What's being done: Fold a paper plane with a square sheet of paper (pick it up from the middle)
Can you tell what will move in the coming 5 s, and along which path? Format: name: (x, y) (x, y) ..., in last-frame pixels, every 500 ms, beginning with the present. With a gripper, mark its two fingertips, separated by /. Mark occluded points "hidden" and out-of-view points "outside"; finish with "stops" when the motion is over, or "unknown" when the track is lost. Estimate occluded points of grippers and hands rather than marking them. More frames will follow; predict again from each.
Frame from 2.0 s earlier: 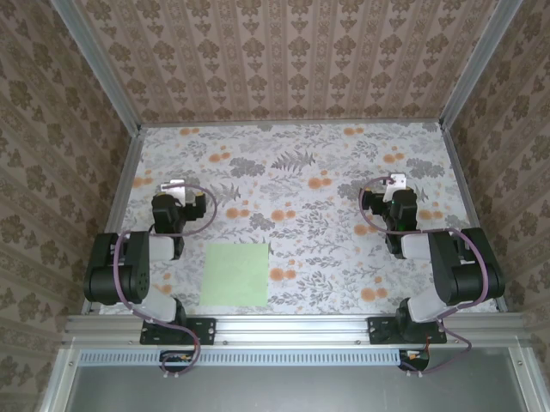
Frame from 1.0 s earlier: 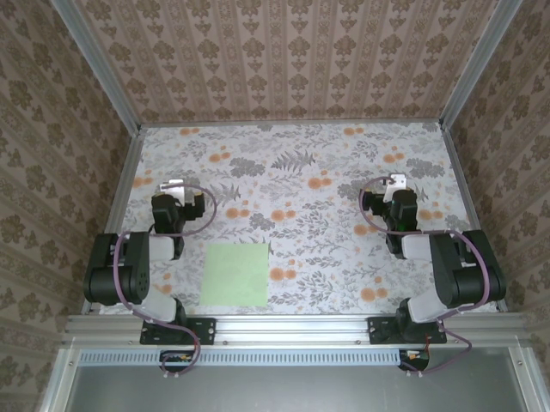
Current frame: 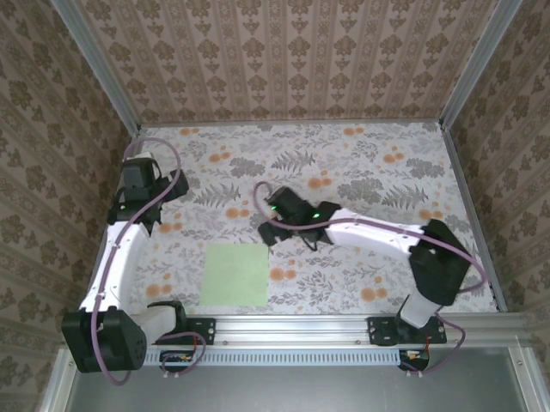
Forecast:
light green paper sheet: (235, 274) (235, 274) (237, 270) (278, 233) (296, 227) (303, 224) (304, 224) (304, 224) (297, 223) (285, 223) (297, 226)
robot's left gripper: (145, 189)/(176, 178) (141, 193)/(172, 180) (140, 194)/(171, 181) (141, 194)/(172, 181) (142, 195)/(172, 181) (143, 195)/(173, 181) (144, 196)/(174, 182) (145, 196)/(175, 183) (166, 202)/(192, 188) (230, 209)/(253, 202) (255, 217)/(273, 211)
robot's right gripper: (266, 230)/(293, 214) (242, 264)/(261, 239) (246, 259)/(265, 235) (292, 226)/(318, 214) (298, 223)/(325, 211) (294, 229)/(316, 213) (295, 231)/(316, 215) (296, 231)/(315, 217) (294, 230)/(301, 228) (285, 223)/(294, 225) (295, 223)/(313, 225)

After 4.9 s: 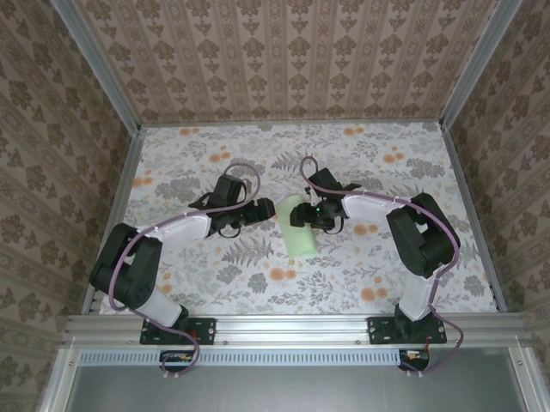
robot's left gripper: (251, 217)/(271, 211) (268, 222)/(280, 217) (270, 217)/(280, 212) (268, 215)/(279, 211) (269, 219)/(279, 215) (271, 218)/(279, 214) (268, 215)/(277, 212) (274, 214)/(281, 211) (281, 212)/(285, 210) (289, 212)/(291, 211) (291, 218)/(292, 218)
robot's right gripper: (294, 223)/(311, 226) (302, 221)/(318, 224) (305, 224)/(319, 227) stops

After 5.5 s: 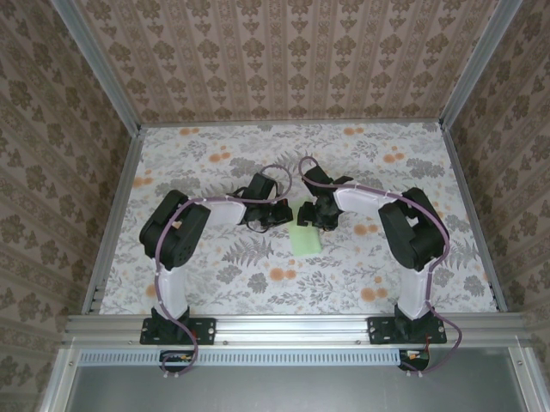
robot's right gripper: (304, 226)/(321, 229) (309, 221)/(326, 224) (299, 221)/(300, 221) (304, 220)/(304, 220) (311, 222)/(311, 222) (303, 209)/(303, 209) (310, 212)/(310, 212) (302, 202)/(302, 202) (307, 203)/(307, 203) (313, 194)/(313, 194) (309, 227)/(309, 227)

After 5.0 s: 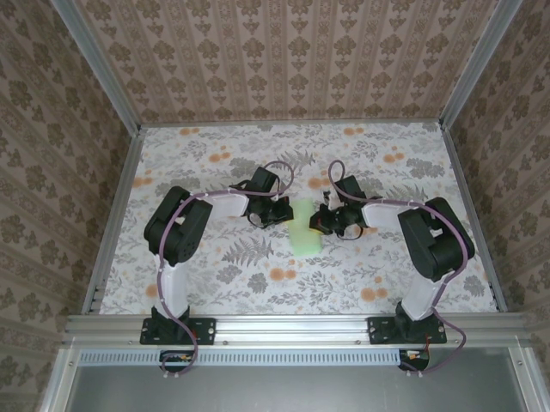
light green paper sheet: (303, 226) (303, 227) (304, 227) (305, 227) (305, 228) (298, 227) (284, 223) (285, 223) (291, 224) stops
robot's left gripper: (290, 221)/(291, 220) (290, 221)/(291, 220) (290, 220)/(291, 220) (291, 221)/(291, 221) (293, 222)/(293, 221) (287, 217)/(295, 215) (235, 207)/(249, 200) (220, 215)/(244, 204) (219, 215)/(244, 205) (257, 226)/(277, 222) (287, 237)/(296, 234)
robot's right gripper: (309, 228)/(309, 228) (320, 247)/(320, 247) (313, 225)/(313, 225) (308, 235)/(308, 235) (320, 251)/(320, 251) (311, 253)/(311, 254) (283, 234)/(285, 235) (287, 206)/(289, 206) (301, 210)/(302, 210) (328, 226)/(331, 228) (315, 227)/(316, 228)

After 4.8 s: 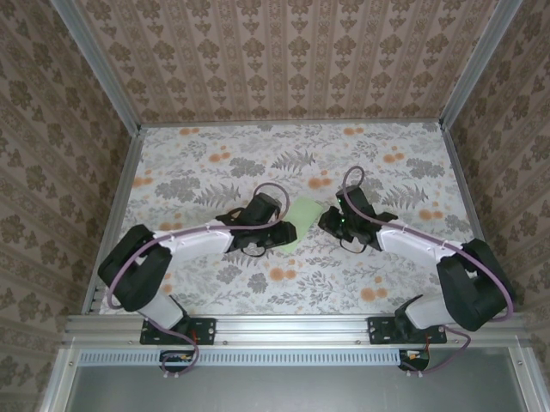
robot's left gripper: (283, 238)/(293, 235) (287, 238)/(294, 235) (277, 238)/(284, 235) (269, 232)/(276, 230) (282, 241)/(284, 240) (285, 245)/(286, 245) (288, 248)/(288, 248) (288, 248)/(288, 248) (285, 246)/(286, 246) stops
robot's right gripper: (321, 223)/(323, 225) (304, 207)/(305, 208) (300, 213)/(302, 214) (307, 224)/(309, 225) (304, 231)/(304, 231) (295, 242)/(295, 242) (294, 242)/(294, 242) (294, 242)/(294, 242) (294, 242)/(294, 242) (297, 240)/(297, 240) (325, 227)/(325, 227)

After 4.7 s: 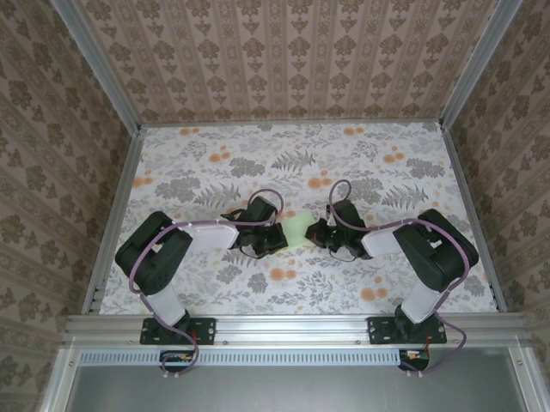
light green paper sheet: (293, 231) (293, 233) (288, 229) (287, 229) stops
robot's left gripper: (283, 246)/(284, 246) (282, 246)/(282, 246) (276, 240)/(276, 240) (275, 240)/(276, 240) (275, 240)/(276, 240) (276, 240)/(276, 240) (284, 238)/(285, 238) (287, 237)/(287, 236) (278, 236)/(279, 235) (253, 238)/(253, 237) (233, 234)/(236, 231)
robot's right gripper: (306, 235)/(306, 235) (327, 225)/(327, 225) (298, 239)/(298, 239) (294, 237)/(294, 237) (318, 234)/(318, 234) (300, 232)/(300, 232) stops

